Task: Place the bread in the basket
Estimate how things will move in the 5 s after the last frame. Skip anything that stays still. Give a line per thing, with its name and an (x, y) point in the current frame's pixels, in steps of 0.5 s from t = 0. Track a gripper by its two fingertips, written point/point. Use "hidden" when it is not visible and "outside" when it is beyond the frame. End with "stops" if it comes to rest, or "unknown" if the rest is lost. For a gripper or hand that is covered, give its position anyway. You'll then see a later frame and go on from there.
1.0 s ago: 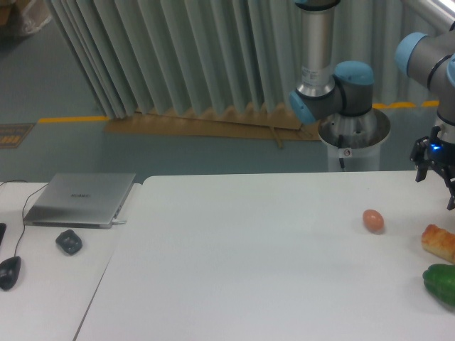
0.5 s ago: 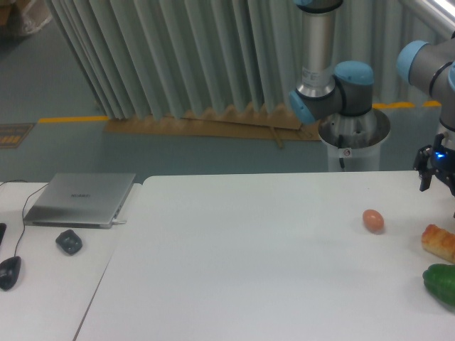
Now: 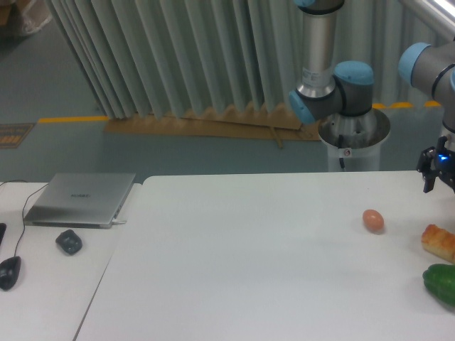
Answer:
gripper: outside/(429, 192) outside/(441, 205) outside/(438, 227) outside/(447, 220) outside/(444, 228) (452, 240)/(451, 239) (452, 215)/(449, 212) outside outside outside outside

